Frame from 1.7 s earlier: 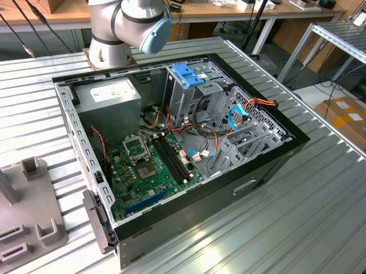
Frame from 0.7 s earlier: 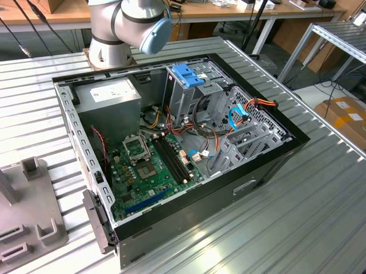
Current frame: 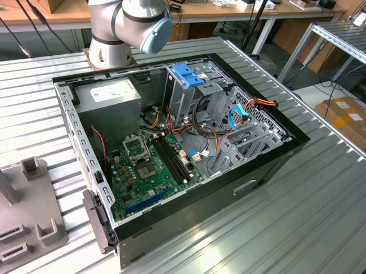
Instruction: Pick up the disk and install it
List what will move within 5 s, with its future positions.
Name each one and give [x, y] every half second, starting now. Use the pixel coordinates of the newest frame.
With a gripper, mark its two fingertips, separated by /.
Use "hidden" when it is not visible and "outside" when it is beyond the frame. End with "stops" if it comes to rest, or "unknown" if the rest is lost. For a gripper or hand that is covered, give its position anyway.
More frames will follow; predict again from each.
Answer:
hard disk in blue caddy: hidden hidden hidden hidden hidden [1, 94] [2, 78] [4, 66] [6, 62] [9, 58] [14, 56]

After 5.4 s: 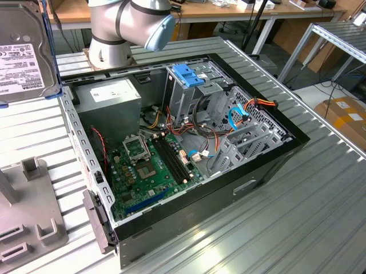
hard disk in blue caddy: [18, 54] [25, 53] [34, 52] [42, 51] [51, 50] [60, 49] [72, 48] [86, 47] [95, 46] [103, 45] [111, 44]
gripper: outside outside outside [7, 21]/[10, 31] [21, 20]/[25, 30] [32, 19]/[36, 29] [48, 18]/[52, 27] [62, 17]/[68, 26] [71, 16]/[77, 25] [81, 16]/[86, 24] [89, 15]/[95, 24]

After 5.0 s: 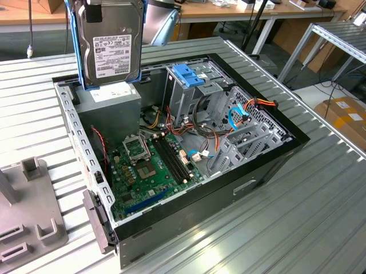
hard disk in blue caddy: [111, 44] [119, 43] [126, 43] [131, 42] [135, 41] [140, 41] [145, 40] [151, 40] [158, 39] [166, 38] [172, 37]
gripper: [89, 15]/[95, 24] [98, 15]/[105, 23] [105, 14]/[111, 22] [110, 14]/[116, 22] [115, 14]/[122, 22] [121, 13]/[127, 21] [126, 13]/[133, 21] [133, 12]/[140, 20] [143, 12]/[150, 19] [151, 11]/[158, 19] [158, 11]/[165, 18]

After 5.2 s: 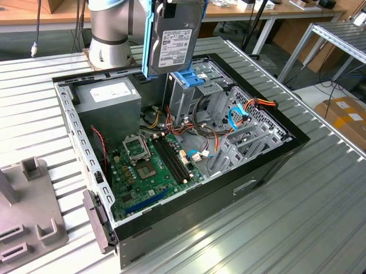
hard disk in blue caddy: [175, 37] [180, 36] [185, 36] [188, 35] [189, 35] [189, 35] [190, 35] [194, 34] [199, 34] [204, 34] [205, 34]
gripper: [160, 11]/[168, 18] [165, 11]/[173, 18] [172, 10]/[179, 17] [176, 10]/[184, 17] [176, 10]/[184, 17] [176, 10]/[184, 17] [177, 10]/[185, 17] [183, 9]/[191, 16] [188, 9]/[196, 16] [194, 9]/[202, 15] [198, 9]/[206, 15]

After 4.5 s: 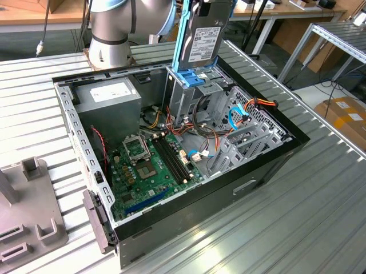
hard disk in blue caddy: [204, 34] [205, 34] [207, 33] [208, 33] [209, 33] [211, 33] [212, 33] [213, 33] [215, 34] [218, 36] [220, 37]
gripper: [194, 9]/[202, 15] [198, 9]/[206, 15] [199, 9]/[207, 15] [199, 9]/[207, 15] [200, 9]/[208, 15] [201, 8]/[209, 15] [203, 8]/[211, 15] [203, 8]/[211, 15] [206, 8]/[214, 15] [207, 8]/[215, 15] [211, 11]/[219, 18]

